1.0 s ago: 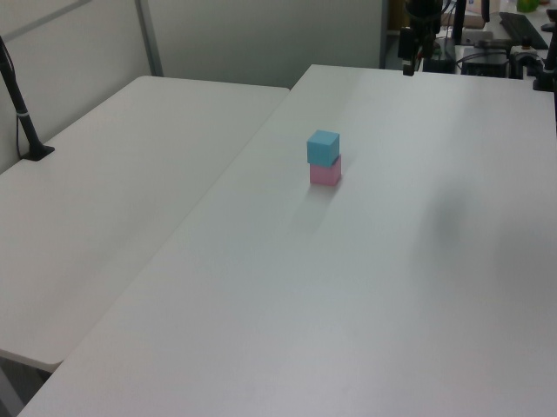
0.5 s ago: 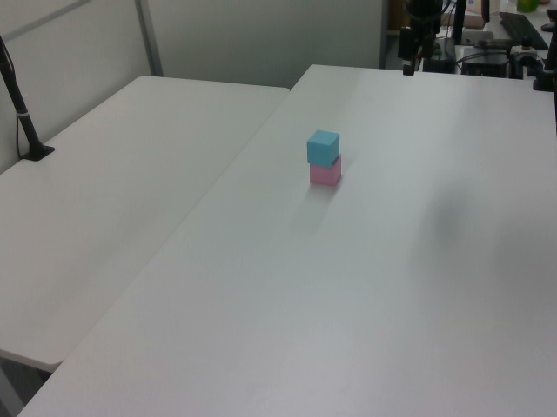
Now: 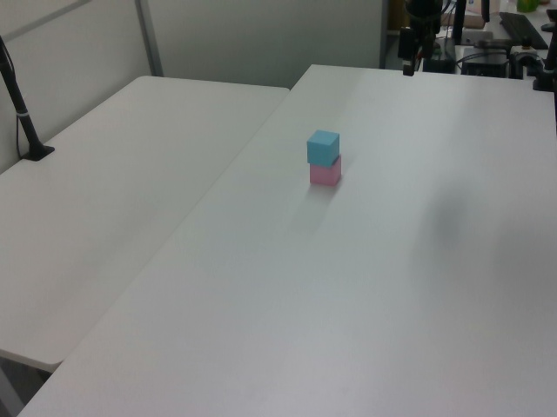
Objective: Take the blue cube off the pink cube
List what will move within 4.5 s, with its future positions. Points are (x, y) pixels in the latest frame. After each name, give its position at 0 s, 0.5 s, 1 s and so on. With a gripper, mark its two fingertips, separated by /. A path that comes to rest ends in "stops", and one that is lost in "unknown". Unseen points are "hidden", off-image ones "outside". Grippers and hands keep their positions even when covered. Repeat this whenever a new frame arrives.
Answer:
blue cube: (323, 149) (323, 149) (323, 149) (323, 149) (322, 149) (330, 135) (352, 119) (366, 122) (370, 132) (372, 132)
gripper: (426, 59)/(409, 75) (403, 71)/(391, 87) (362, 106)/(350, 124) (340, 130)/(326, 148) (332, 139)/(317, 155) (332, 129)/(322, 140) (363, 103)/(356, 114) (373, 114)/(366, 125) (374, 115)/(366, 129) (381, 96)/(369, 114)

